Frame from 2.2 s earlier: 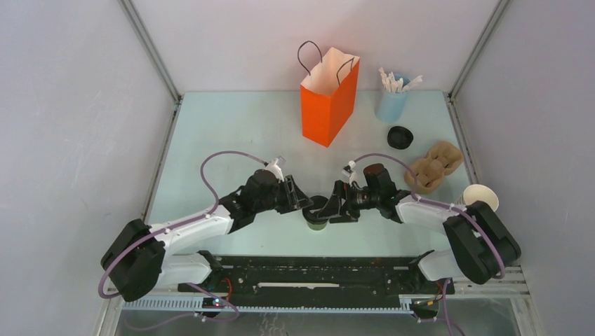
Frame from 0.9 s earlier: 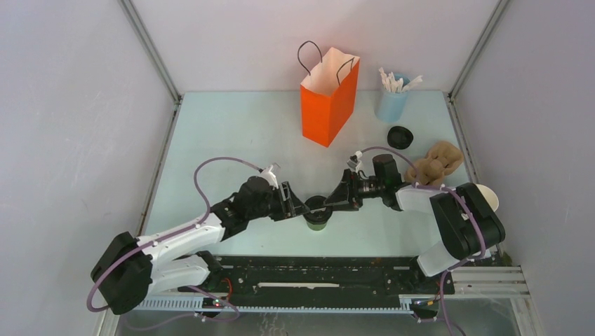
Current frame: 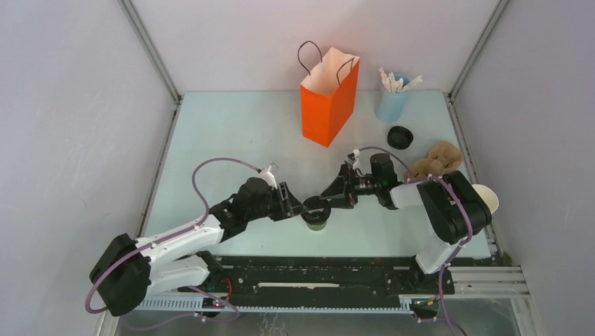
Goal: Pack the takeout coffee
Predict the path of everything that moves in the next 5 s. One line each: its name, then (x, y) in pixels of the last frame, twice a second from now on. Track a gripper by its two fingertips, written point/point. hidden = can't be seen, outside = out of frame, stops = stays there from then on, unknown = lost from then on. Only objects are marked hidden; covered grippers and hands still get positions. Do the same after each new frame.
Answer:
robot's left gripper: (298, 211)/(306, 209) (298, 210)/(307, 208) (292, 208)/(307, 206) (294, 203)/(308, 200) (296, 205)/(308, 202) (296, 206)/(305, 204) (291, 189)/(309, 187) (218, 133)/(248, 132) (210, 142)/(240, 141) stops
robot's right gripper: (320, 196)/(325, 204) (322, 198)/(326, 204) (321, 198)/(330, 204) (320, 200)/(330, 206) (322, 204)/(331, 209) (322, 211)/(327, 215) (318, 203)/(332, 207) (305, 212)/(327, 202) (302, 218)/(325, 204) (300, 221)/(323, 206) (298, 221)/(321, 206)

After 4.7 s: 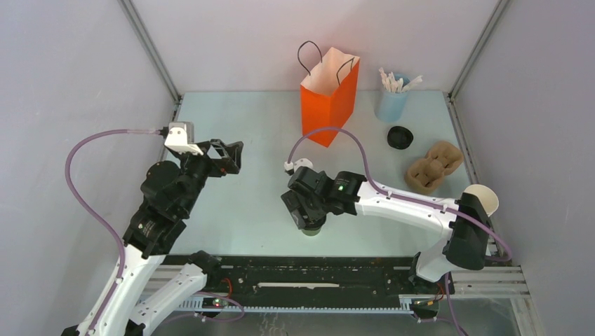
green coffee cup with black lid: (311, 218) (311, 218) (311, 218) (332, 195) (353, 172) (370, 155) (377, 149) stops
robot's left gripper: (211, 141)/(241, 141) (212, 141)/(242, 141) (213, 141)/(242, 141) (214, 141)/(243, 142) (213, 141)/(243, 142) (214, 141)/(244, 142) (218, 141)/(247, 143) (223, 141)/(252, 145) (235, 147)/(263, 155) stops
robot's right gripper: (298, 220)/(321, 205) (298, 221)/(321, 206) (301, 222)/(324, 206) (301, 222)/(322, 208) (325, 187)/(347, 179) (367, 147)/(389, 147) (368, 144)/(393, 144) (380, 134)/(408, 135) (413, 154)/(430, 167) (416, 156)/(426, 165) (420, 159)/(422, 162)

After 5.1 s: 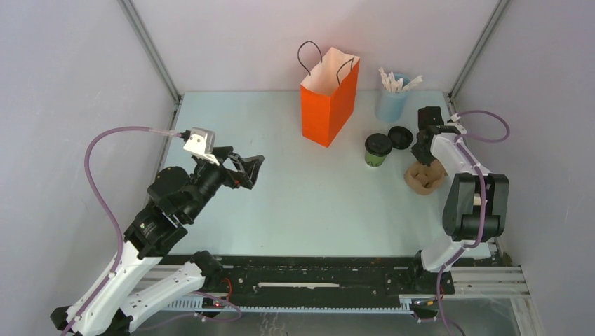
brown pulp cup carrier: (434, 167) (432, 168) (429, 170) (426, 171) (426, 171) (427, 171) (428, 171) (430, 171) (429, 170) (427, 171) (419, 168)
robot's right gripper: (421, 160)/(422, 161) (424, 160)/(425, 160) (412, 167)/(412, 167) (407, 174)/(415, 173) (410, 174)/(416, 174) (411, 173)/(417, 173) (416, 175)/(418, 175) (423, 175)/(423, 175) (422, 174)/(424, 174) (415, 176)/(418, 175) (418, 171)/(418, 171)

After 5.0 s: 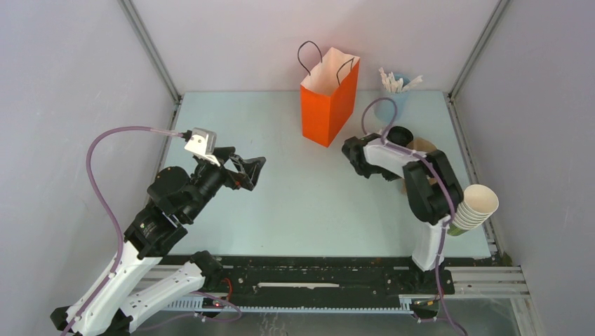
brown pulp cup carrier: (418, 168) (415, 167) (413, 168) (410, 173) (409, 174) (409, 174) (409, 174) (409, 174) (407, 169) stops
robot's left gripper: (237, 148)/(265, 157) (236, 148)/(263, 157) (238, 148)/(265, 158) (292, 183)/(308, 185) (359, 207)/(370, 201) (389, 197)/(398, 191) (387, 196)/(394, 190) (389, 196)/(400, 189) (382, 198)/(393, 192) (374, 195)/(388, 190) (372, 182)/(382, 173)
robot's right gripper: (416, 171)/(416, 171) (416, 167)/(416, 167) (415, 170)/(415, 170) (412, 176)/(412, 176) (408, 177)/(408, 177) (408, 177)/(408, 177) (407, 177)/(407, 177) (408, 177)/(408, 177) (414, 174)/(414, 174) (407, 174)/(407, 174) (399, 177)/(404, 175)

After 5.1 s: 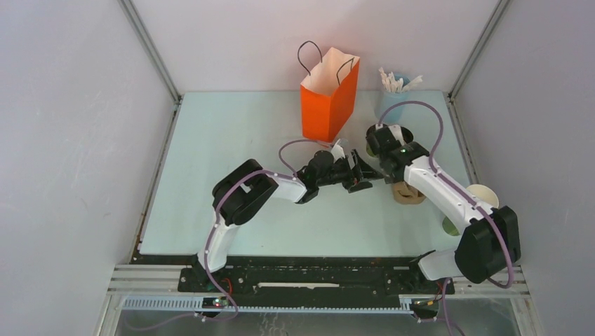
brown pulp cup carrier: (406, 170) (406, 170) (406, 170) (406, 170) (406, 170) (406, 170) (394, 174) (359, 184) (323, 195) (322, 197) (332, 197)
robot's left gripper: (372, 183)/(382, 175) (355, 189)/(369, 184) (325, 186)/(342, 187) (312, 184)/(331, 187) (363, 181)/(383, 184) (393, 172)/(408, 174) (399, 178)/(399, 178) (336, 189)/(336, 189) (299, 205)/(299, 205) (297, 203)/(297, 203) (261, 177)/(284, 183)
robot's right gripper: (397, 178)/(405, 176) (398, 175)/(406, 177) (395, 174)/(400, 176) (391, 168)/(405, 174) (414, 155)/(438, 167) (438, 150)/(463, 166) (430, 152)/(457, 165) (363, 183)/(384, 171) (316, 200)/(332, 181) (311, 197)/(321, 184) (329, 195)/(338, 186)

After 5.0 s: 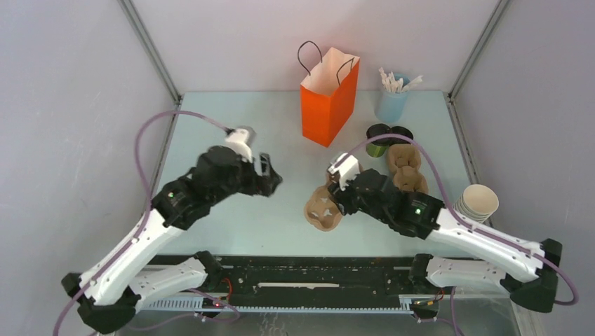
brown pulp cup carrier: (333, 197) (366, 194) (370, 196) (369, 197) (368, 204) (376, 203) (381, 188) (365, 183) (343, 199) (341, 197) (340, 190)
orange paper bag: (329, 97) (329, 97) (329, 97) (322, 97) (295, 147) (286, 203) (301, 202) (322, 190) (320, 197) (319, 193) (318, 188)
robot's left gripper: (258, 174)/(281, 178) (279, 64)/(306, 60) (285, 51)/(303, 44) (306, 46)/(306, 46) (300, 84)/(300, 84) (310, 157)/(310, 157) (325, 148)/(325, 148) (330, 165)/(330, 165) (330, 159)/(330, 159) stops
robot's right gripper: (331, 195)/(340, 186) (364, 196)/(375, 189) (367, 199)/(377, 192) (366, 199)/(376, 192) (354, 206)/(362, 197) (389, 213)/(393, 199) (373, 187)/(380, 174) (366, 180)/(375, 170) (344, 202)/(348, 194) (339, 197)/(343, 192) (341, 191)/(348, 186)

